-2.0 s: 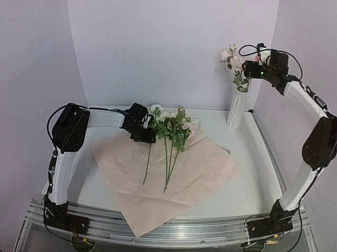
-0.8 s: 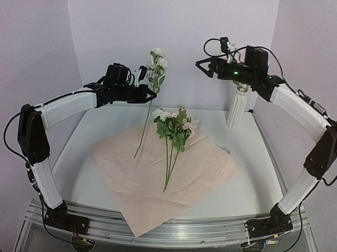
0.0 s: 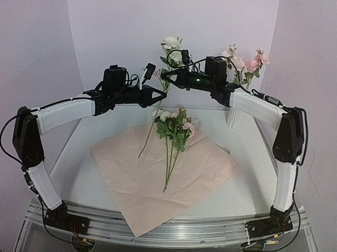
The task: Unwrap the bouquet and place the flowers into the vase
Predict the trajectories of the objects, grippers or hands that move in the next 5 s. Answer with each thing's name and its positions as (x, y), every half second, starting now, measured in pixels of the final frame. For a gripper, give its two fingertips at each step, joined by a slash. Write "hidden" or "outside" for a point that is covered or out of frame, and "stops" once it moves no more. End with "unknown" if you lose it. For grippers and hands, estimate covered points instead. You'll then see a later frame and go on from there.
white rose stem: (167, 81) (212, 50) (251, 27) (249, 44) (254, 32) (251, 52) (246, 65) (246, 64) (245, 70) (244, 75) (243, 76)
robot's left gripper: (165, 96)/(166, 96) (156, 93)/(167, 101) (154, 96)/(166, 105) (153, 97)/(165, 105) (153, 97)/(165, 105) (150, 96)/(162, 104) (151, 115)/(161, 117) (157, 132)/(168, 133) (157, 131)/(167, 132) (162, 143)/(172, 144) (164, 146)/(168, 146)
robot's right gripper: (163, 76)/(164, 77) (209, 36)/(209, 36) (251, 25)/(252, 25) (248, 44)/(248, 44) (254, 26)/(255, 26) (248, 51)/(251, 51) (241, 60)/(258, 61) (248, 55)/(254, 56) (245, 67)/(247, 67) (242, 69)/(252, 70) (243, 67)/(258, 69)

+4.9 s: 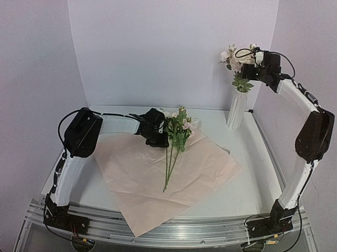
cream rose stem: (164, 137) (159, 130) (157, 116) (155, 119) (156, 123) (163, 113) (220, 41) (233, 30) (235, 44) (241, 62) (242, 66)
robot's left gripper: (164, 146)/(168, 146) (164, 145)/(164, 145) (155, 123)/(155, 123) (152, 127)/(153, 126) (153, 128)/(153, 128) (147, 128)/(159, 126) (141, 96)/(152, 101) (140, 102)/(151, 108) stops
robot's right gripper: (242, 69)/(257, 71) (248, 58)/(266, 60) (217, 64)/(234, 65) (160, 118)/(172, 129) (153, 116)/(159, 128) (158, 122)/(158, 122) (206, 32)/(207, 32) (231, 35)/(232, 35) (237, 52)/(238, 52) (240, 76)/(241, 75) (236, 82)/(244, 81)

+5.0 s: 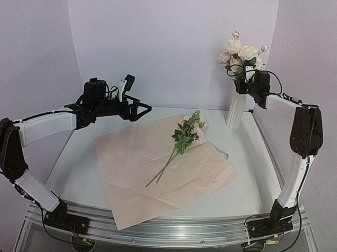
pink rose stem: (183, 146) (183, 146) (183, 146) (183, 145) (184, 144) (183, 143) (183, 143) (189, 144) (186, 134) (183, 123) (184, 112)
robot's left gripper: (139, 102)/(151, 109) (142, 108)/(152, 113) (168, 136)/(175, 141) (171, 150)/(176, 154) (172, 150)/(177, 153) (174, 147)/(178, 152) (176, 150)/(179, 154) (177, 154)/(177, 154) (180, 147)/(180, 148) (176, 128)/(176, 128) (177, 131)/(177, 131)
robot's right gripper: (236, 81)/(244, 81) (239, 71)/(255, 72) (240, 77)/(257, 80) (238, 84)/(253, 88) (238, 82)/(253, 85) (237, 83)/(251, 86) (236, 83)/(250, 86) (236, 84)/(250, 86) (236, 83)/(249, 87) (186, 118)/(198, 131) (175, 120)/(176, 121)

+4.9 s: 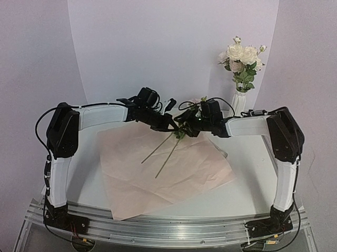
cream rose stem: (242, 70) (242, 70) (242, 70) (243, 70) (242, 70) (243, 69) (245, 69) (246, 69) (248, 68) stops
pink rose stem: (182, 122) (190, 87) (229, 36) (227, 43) (225, 38) (229, 46) (233, 59) (236, 66) (239, 71) (241, 74) (242, 74)
robot's left gripper: (177, 130)/(178, 130) (167, 125)/(176, 129) (160, 105)/(167, 115) (159, 107)/(166, 118) (157, 107)/(164, 118) (156, 107)/(163, 117) (154, 106)/(162, 116) (153, 107)/(160, 116) stops
robot's right gripper: (175, 119)/(180, 128) (180, 101)/(181, 102) (236, 18)/(237, 18) (222, 56)/(222, 55) (222, 43)/(222, 43) (226, 51)/(227, 51) (230, 63)/(231, 63) (236, 72)/(237, 72) (239, 76)/(239, 76) (238, 81)/(239, 81) (237, 82)/(245, 82)

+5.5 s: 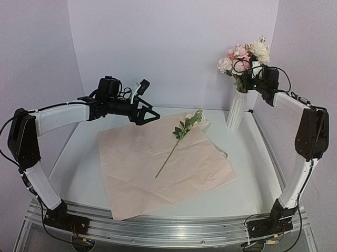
peach rose stem: (183, 135) (183, 135) (183, 135) (185, 135) (186, 124) (182, 98) (182, 97) (203, 75) (256, 29) (253, 34) (251, 43)
robot's left gripper: (152, 108)/(159, 117) (162, 129)/(171, 136) (171, 144)/(178, 152) (177, 145)/(177, 145) (173, 126)/(174, 126) (169, 113)/(170, 113) (168, 114)/(169, 115) (160, 109)/(169, 115) (157, 104)/(165, 113) stops
robot's right gripper: (240, 77)/(248, 76) (234, 76)/(250, 75) (237, 81)/(252, 82) (237, 84)/(252, 85) (213, 91)/(226, 94) (168, 104)/(178, 113) (169, 101)/(169, 101) (179, 95)/(179, 95) (252, 26)/(253, 26) (244, 45)/(245, 45) (246, 44)/(247, 44)

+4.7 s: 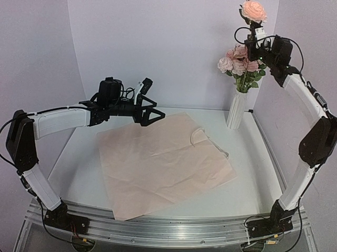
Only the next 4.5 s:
peach rose stem: (251, 37) (251, 46) (250, 57) (248, 67) (248, 72) (248, 75) (249, 77) stops
robot's left gripper: (156, 105)/(164, 115) (154, 105)/(162, 115) (153, 105)/(161, 115) (152, 104)/(160, 114) (151, 104)/(159, 114) (151, 104)/(159, 114) (150, 104)/(159, 113) (145, 101)/(154, 109) (96, 116)/(109, 116) (74, 140)/(89, 141)
robot's right gripper: (245, 42)/(246, 41) (246, 53)/(247, 52) (244, 69)/(245, 69) (241, 78)/(242, 78) (240, 81)/(242, 81) (237, 86)/(244, 86) (239, 86)/(251, 84) (241, 96)/(257, 95) (245, 122)/(260, 124) (257, 135)/(273, 140)

